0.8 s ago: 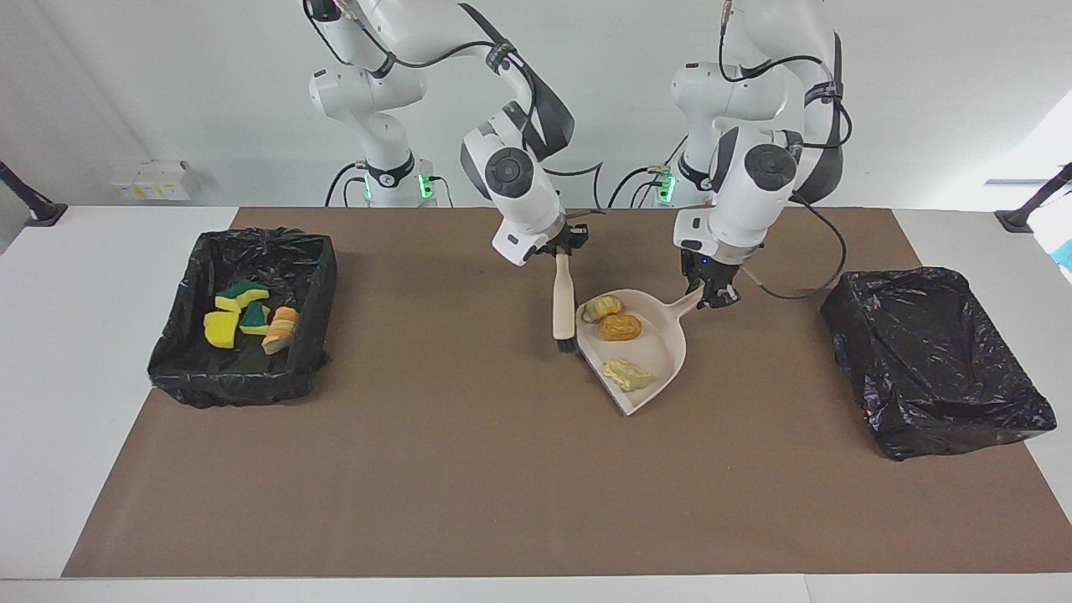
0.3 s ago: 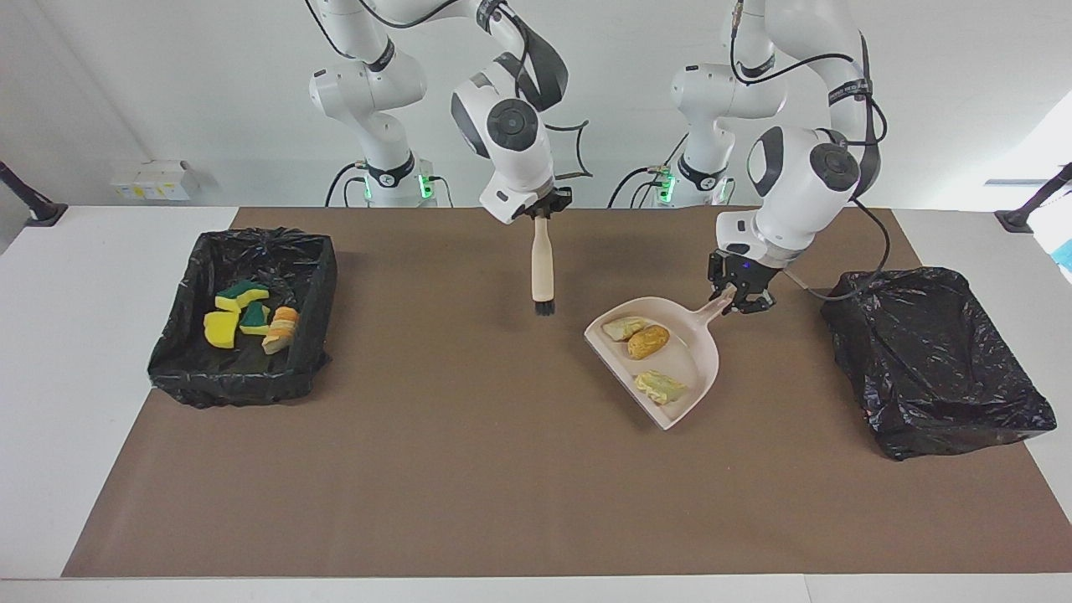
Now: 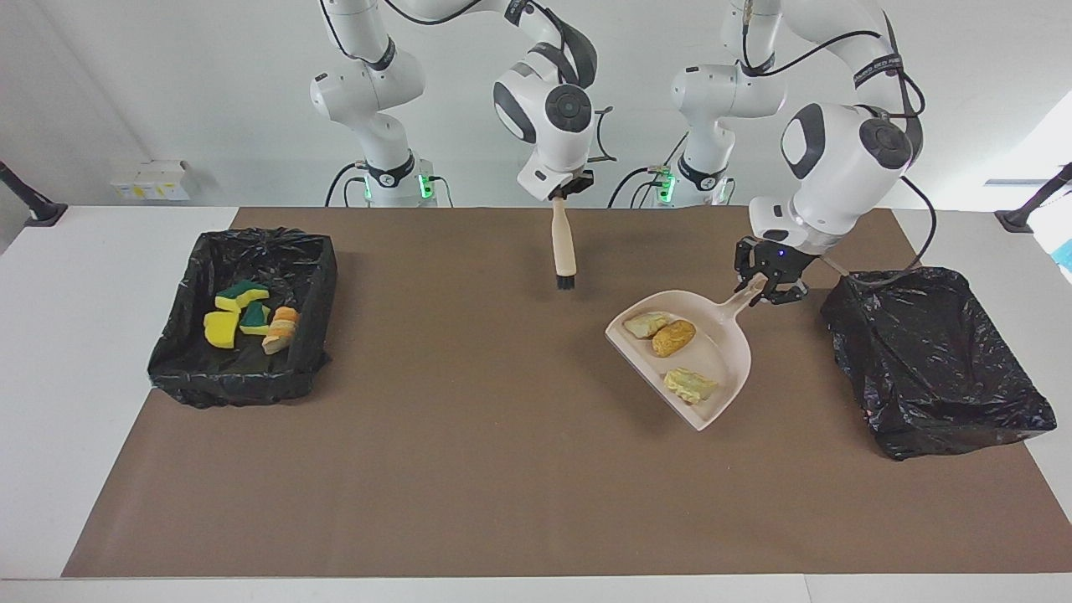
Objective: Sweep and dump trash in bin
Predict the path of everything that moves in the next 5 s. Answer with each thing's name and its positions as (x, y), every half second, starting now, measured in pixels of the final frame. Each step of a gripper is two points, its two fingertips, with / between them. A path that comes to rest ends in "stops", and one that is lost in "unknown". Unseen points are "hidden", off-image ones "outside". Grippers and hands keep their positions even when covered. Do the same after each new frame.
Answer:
pale pink dustpan: (683, 352) (765, 350) (894, 335) (960, 337) (1008, 303) (1027, 297) (1036, 295) (1010, 292) (949, 296) (756, 332) (628, 363)
pale yellow bread piece: (647, 323) (720, 323) (840, 312) (898, 321) (948, 296) (953, 295) (940, 327) (933, 343) hidden (933, 343) (933, 343)
golden oval bread roll: (673, 337) (749, 335) (874, 322) (935, 328) (988, 299) (983, 312) (948, 361) (931, 385) stops
small ridged croissant: (688, 385) (778, 385) (915, 370) (983, 372) (1032, 338) (969, 406) stops
robot's left gripper: (739, 293)/(752, 304) (808, 278)/(823, 289) (925, 250)/(943, 259) (1032, 225)/(1054, 231) outside outside outside outside (954, 205)/(977, 212) (752, 242)/(771, 245) (623, 282)/(640, 284)
robot's right gripper: (550, 198)/(562, 197) (562, 207)/(573, 207) (545, 208)/(584, 207) (493, 213)/(538, 211) (422, 235)/(471, 227) (344, 244)/(397, 231) (272, 254)/(333, 248) (234, 243)/(297, 244) (236, 223)/(296, 226) (246, 213)/(305, 215) (246, 213)/(305, 215)

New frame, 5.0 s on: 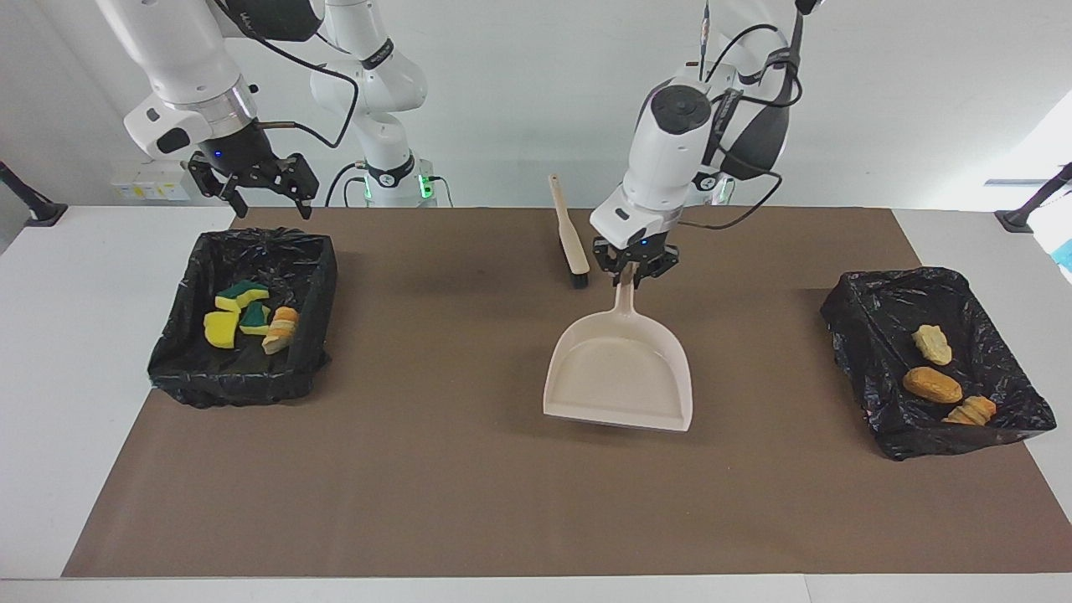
pale pink dustpan: (618, 365) (570, 385) stops
robot's left gripper: (614, 286)/(631, 288) (565, 312)/(581, 314) (560, 314)/(575, 315) (568, 303)/(612, 302) (658, 310)/(708, 310) (764, 290)/(818, 297) (812, 220)/(873, 227) (821, 180)/(884, 188) stops

